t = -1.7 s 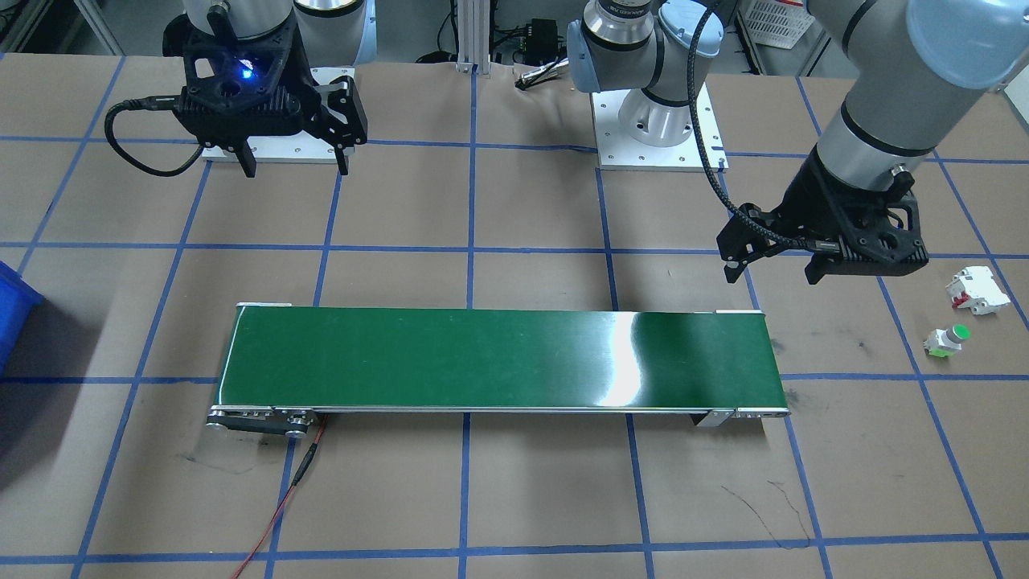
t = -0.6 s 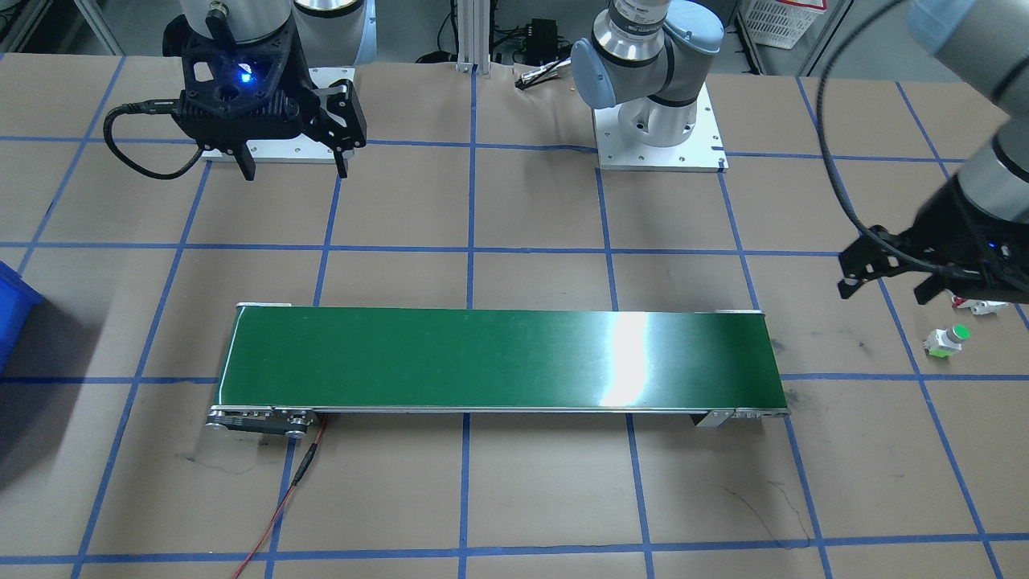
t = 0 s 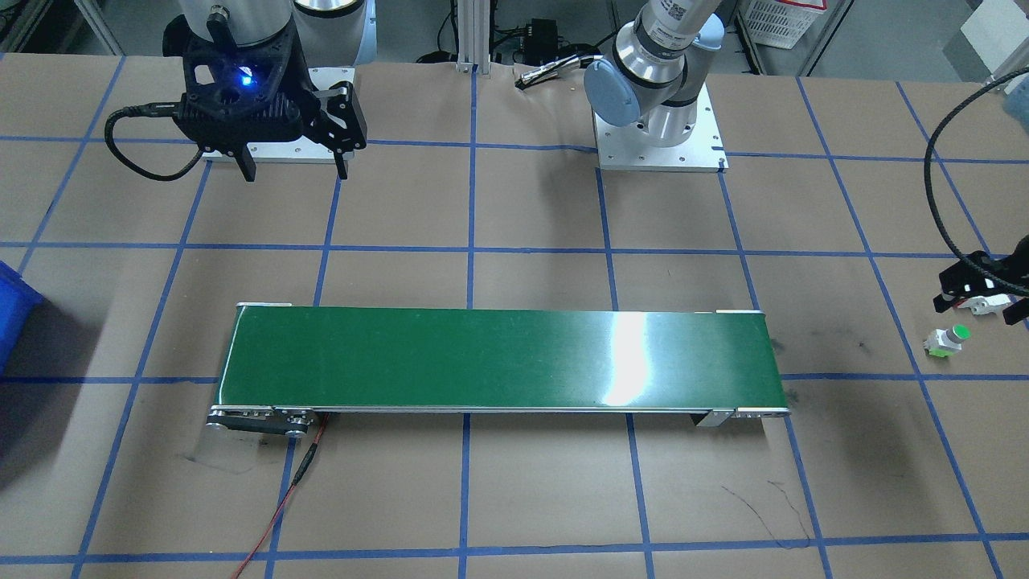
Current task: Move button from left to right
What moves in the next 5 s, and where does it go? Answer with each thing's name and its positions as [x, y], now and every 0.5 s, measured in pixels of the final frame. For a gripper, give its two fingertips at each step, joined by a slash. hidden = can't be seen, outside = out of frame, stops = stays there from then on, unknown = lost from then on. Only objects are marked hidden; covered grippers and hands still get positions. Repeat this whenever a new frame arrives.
green push button with white body: [945, 341] [945, 341] [945, 341] [945, 341] [945, 341] [945, 341] [949, 340] [950, 340] [891, 350] [832, 360] [791, 366]
right gripper: [939, 310]/[1010, 322] [938, 318]/[1004, 329] [938, 326]/[999, 337] [936, 333]/[992, 344] [933, 338]/[982, 347] [929, 343]/[972, 351] [931, 345]/[971, 351] [932, 343]/[971, 350] [873, 352]/[912, 358] [815, 361]/[853, 366] [773, 366]/[812, 371]

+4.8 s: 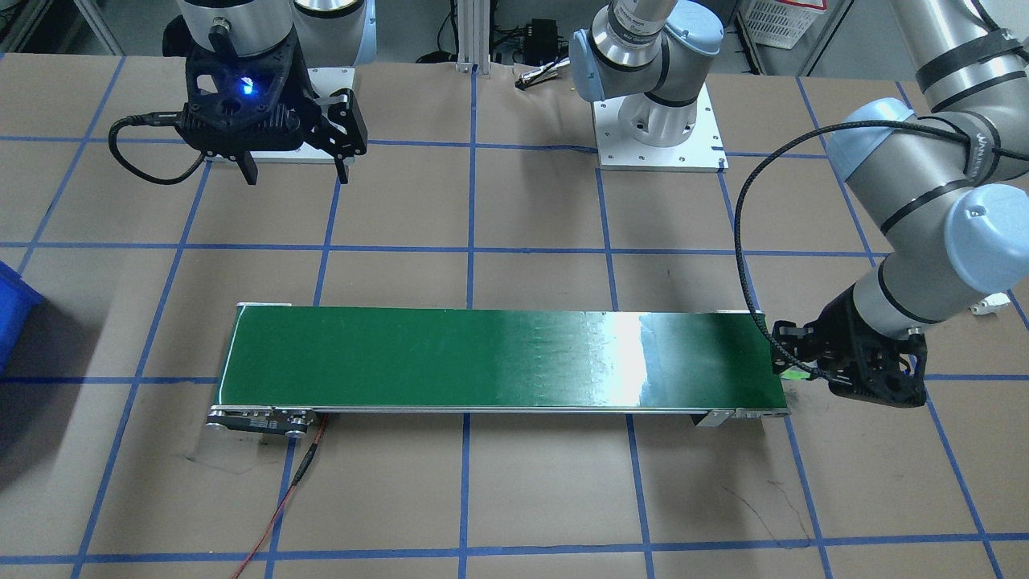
green push button with white body: [796, 367] [783, 366] [771, 364] [748, 363] [699, 360] [652, 360] [606, 359] [561, 359] [518, 359] [471, 359] [423, 359]
left gripper: [252, 183]/[344, 182] [253, 183]/[345, 182] [254, 183]/[345, 182] [254, 184]/[346, 182] [256, 187]/[347, 186] [293, 236]/[381, 232] [329, 285]/[414, 278] [367, 321]/[446, 313] [402, 333]/[473, 325] [400, 347]/[462, 341] [397, 360]/[451, 357]
right gripper: [778, 367]/[817, 372] [766, 364]/[804, 370] [753, 362]/[792, 369] [738, 353]/[785, 363] [716, 327]/[792, 343] [725, 303]/[803, 312] [735, 279]/[814, 281] [742, 264]/[822, 261] stops

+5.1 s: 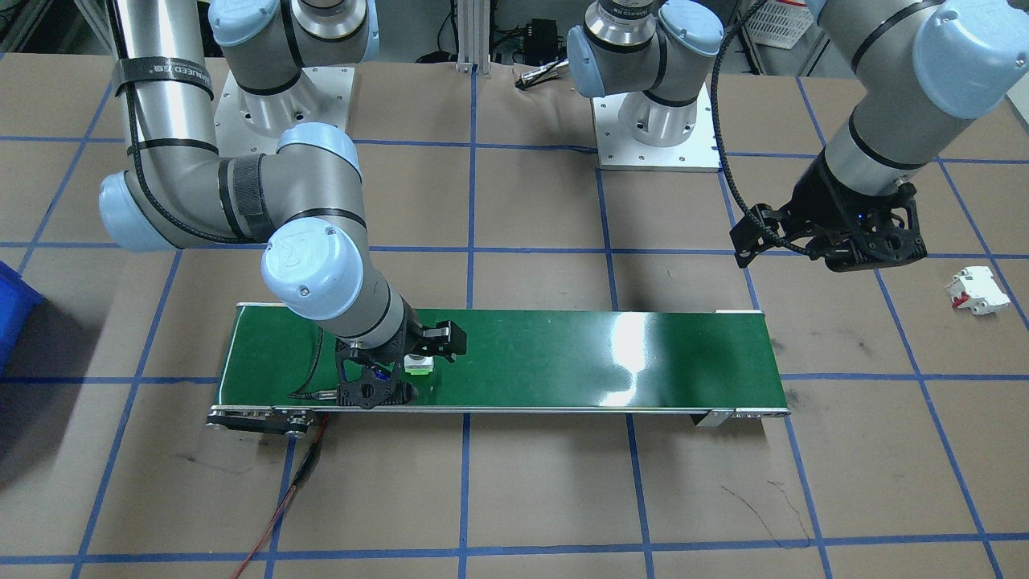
green push button with white body: [418, 359] [372, 359] [328, 359] hidden hidden hidden hidden hidden hidden hidden hidden
left gripper: [397, 362]/[450, 359] [351, 362]/[401, 359] [306, 362]/[354, 359] outside outside outside outside outside outside outside outside
right gripper: [741, 267]/[823, 264] [742, 268]/[823, 265] [743, 269]/[823, 265] [743, 269]/[824, 266] [744, 270]/[825, 267] [745, 270]/[825, 267] [746, 270]/[826, 267] [753, 268]/[832, 264] [758, 267]/[837, 262] stops

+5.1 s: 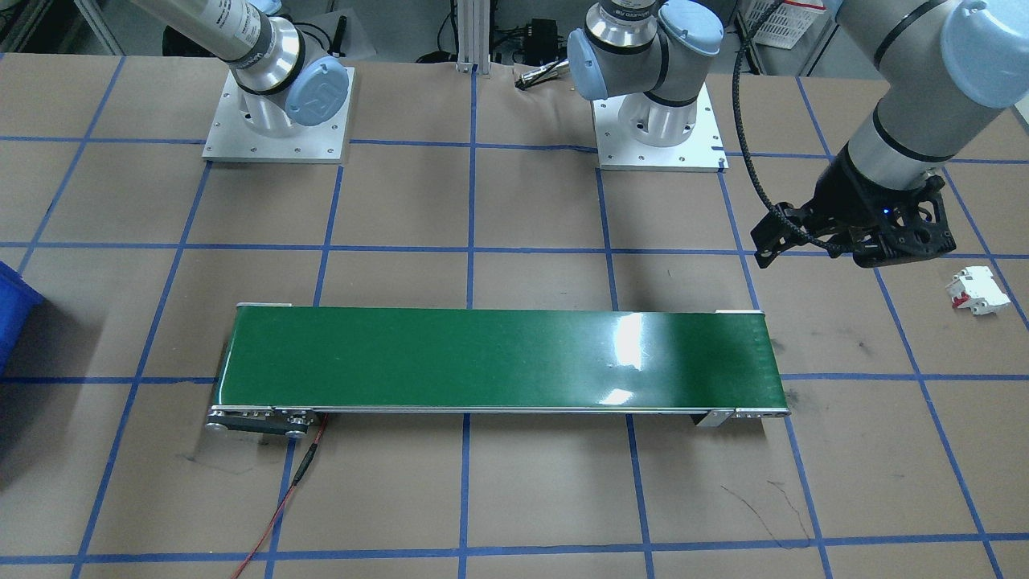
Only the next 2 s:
right gripper: [762, 267]/[841, 262] [740, 263]/[818, 259] [717, 260]/[796, 255] stops

